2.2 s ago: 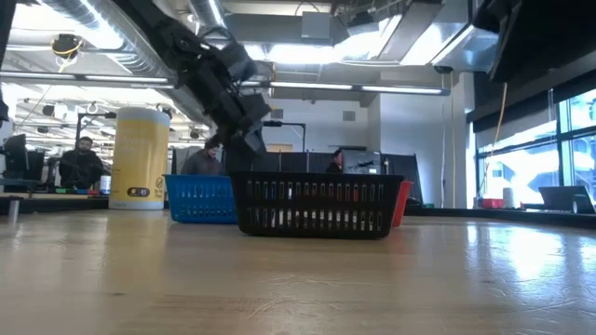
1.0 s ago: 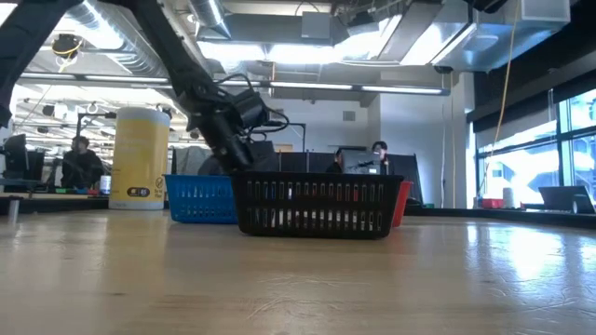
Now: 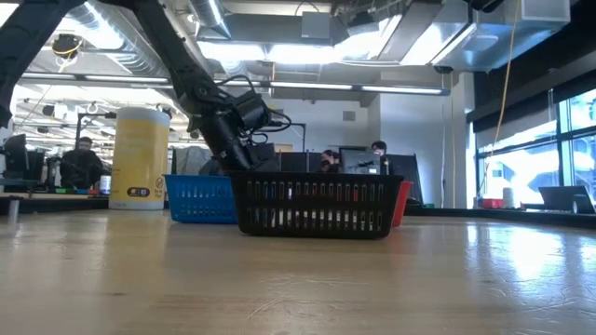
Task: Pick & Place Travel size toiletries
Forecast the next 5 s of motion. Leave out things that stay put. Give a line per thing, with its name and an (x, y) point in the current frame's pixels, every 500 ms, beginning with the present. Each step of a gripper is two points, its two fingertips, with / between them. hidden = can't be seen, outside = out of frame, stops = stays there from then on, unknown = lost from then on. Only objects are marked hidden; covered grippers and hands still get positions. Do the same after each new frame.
clear plastic bag: hidden hidden (287, 169) (295, 128) (306, 105) (316, 114) (315, 161) (315, 208) stops
robot's left gripper: (259, 212)/(266, 213) (262, 212)/(262, 212) (269, 190)/(269, 190) (285, 121)/(285, 121) (284, 77)/(284, 77) (288, 106)/(288, 106) (286, 180)/(286, 180) (301, 158)/(298, 153) (301, 138)/(299, 133) (301, 101)/(301, 97) (310, 89)/(311, 85)

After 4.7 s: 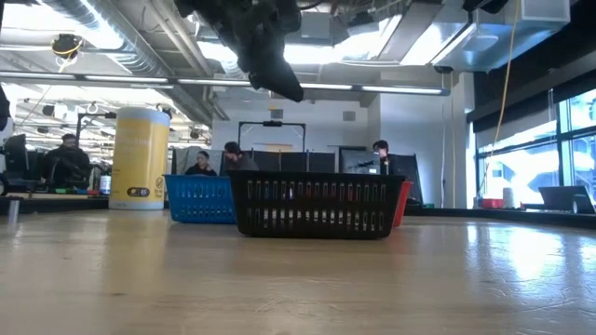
robot's left gripper: (299, 98)/(300, 94) (329, 63)/(330, 60) (352, 10)/(353, 9) (290, 29)/(291, 29) (236, 97)/(239, 95) (209, 146)/(214, 147) (192, 165)/(199, 165) (200, 187)/(205, 189) (204, 183)/(207, 185) (199, 182)/(196, 187) (177, 193)/(170, 196)
robot's right gripper: (469, 6)/(469, 7) (470, 6)/(469, 7) (471, 4)/(468, 9) (469, 5)/(469, 6) (447, 8)/(445, 12) (443, 12)/(441, 14) (439, 10)/(438, 12) stops

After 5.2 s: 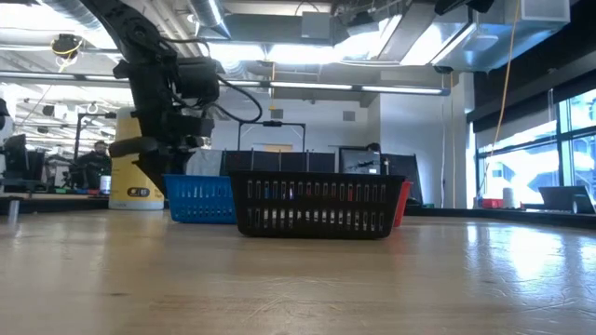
robot's left gripper: (180, 193)/(171, 196) (194, 189)/(186, 193) (190, 195)/(181, 199) (197, 192)/(188, 197) (199, 192)/(191, 196) (186, 216)/(178, 220) (197, 209)/(189, 210) (181, 202)/(177, 203) (229, 185)/(228, 186) (230, 213)/(228, 213) (209, 218)/(208, 219)
robot's right gripper: (439, 8)/(438, 11) (441, 7)/(440, 9) (439, 4)/(438, 7) outside/(434, 4) outside/(434, 5) outside/(431, 1) outside/(428, 1) stops

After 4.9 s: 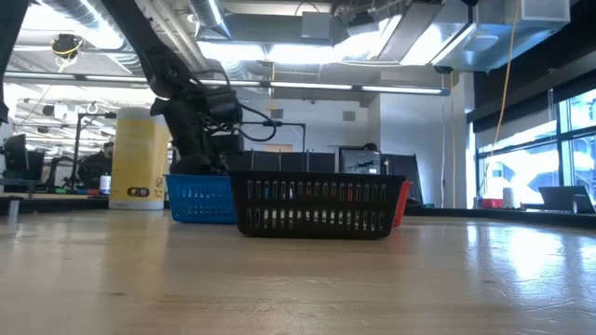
flat toiletry packet: hidden (190, 214) (167, 214) (159, 215) (136, 217) (111, 216) stops
robot's left gripper: (216, 219)/(214, 219) (178, 217)/(176, 218) (152, 218)/(150, 218) (145, 220)/(142, 219) (127, 222)/(123, 221) (112, 206)/(110, 206) (113, 196)/(112, 196) (123, 190)/(120, 189) (138, 171)/(137, 168) (137, 159)/(138, 156) (62, 191)/(70, 192)
robot's right gripper: outside outside (447, 26)/(447, 26) (457, 11)/(457, 12) (488, 72)/(488, 72) (483, 65)/(482, 69) (520, 61)/(512, 72) stops

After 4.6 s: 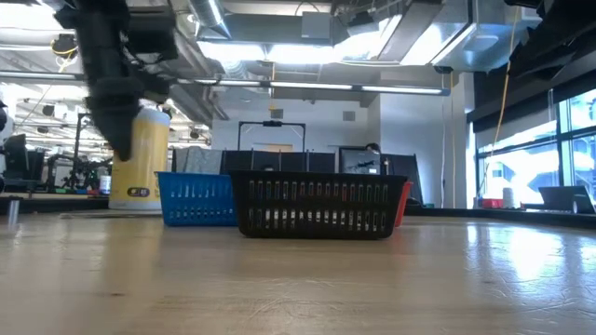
flat toiletry packet: (112, 216) (112, 216) (112, 216) (112, 216) (112, 216) (112, 215) (107, 214) (101, 211) (104, 203) (107, 195) (119, 195)
robot's left gripper: (128, 159)/(130, 157) (75, 191)/(82, 190) (118, 187)/(123, 181) (97, 207)/(104, 208) (84, 219)/(90, 222) (82, 220)/(87, 222) (83, 215)/(87, 216) (80, 209)/(82, 210) (80, 209)/(80, 209) (85, 186)/(85, 186) (137, 131)/(137, 131)

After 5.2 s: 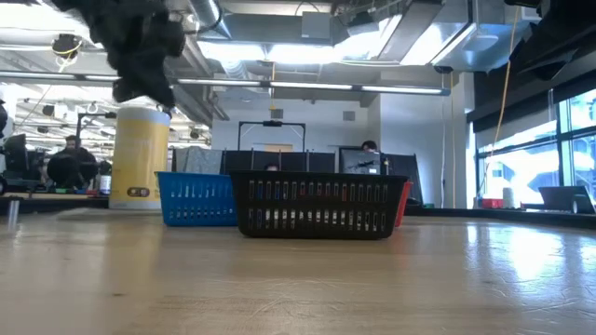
flat toiletry packet: (112, 213) (110, 215) (109, 217) (109, 217) (109, 217) (109, 217) (109, 217) (106, 215) (102, 213) (92, 214) (92, 214)
robot's left gripper: (168, 109)/(168, 109) (137, 121)/(137, 120) (96, 137)/(99, 133) (89, 163)/(90, 164) (93, 185)/(92, 190) (78, 204)/(76, 210) (73, 218)/(74, 223) (69, 219)/(71, 222) (69, 212)/(70, 214) (65, 206)/(65, 206) (65, 205)/(65, 206)

